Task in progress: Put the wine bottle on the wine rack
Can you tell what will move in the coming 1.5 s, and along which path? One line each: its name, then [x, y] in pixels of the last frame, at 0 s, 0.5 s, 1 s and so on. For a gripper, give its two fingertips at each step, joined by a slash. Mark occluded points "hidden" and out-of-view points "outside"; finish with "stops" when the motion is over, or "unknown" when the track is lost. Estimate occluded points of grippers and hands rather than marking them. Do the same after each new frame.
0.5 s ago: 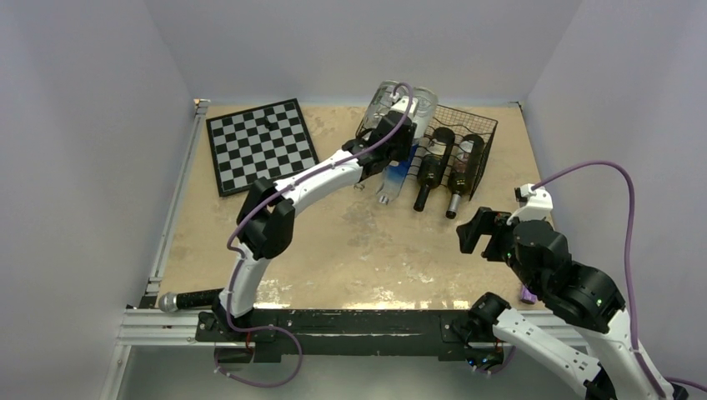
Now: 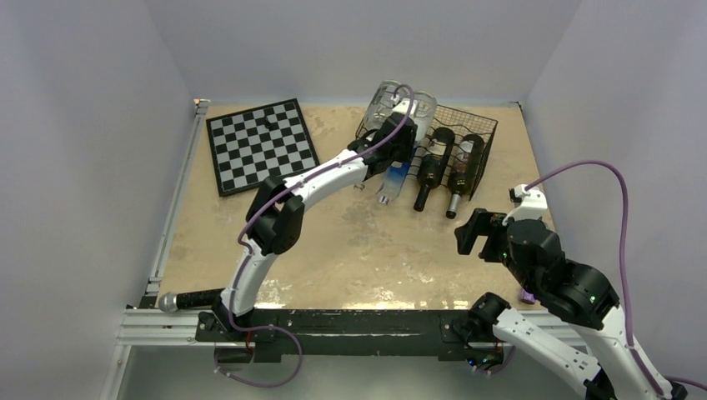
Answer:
robot's left gripper: [399, 146]/[409, 148] [393, 132]/[422, 137] [380, 121]/[412, 130] [288, 170]/[324, 181]
robot's right gripper: [456, 229]/[492, 232] [455, 228]/[492, 231] [462, 219]/[500, 222] [484, 197]/[527, 202]

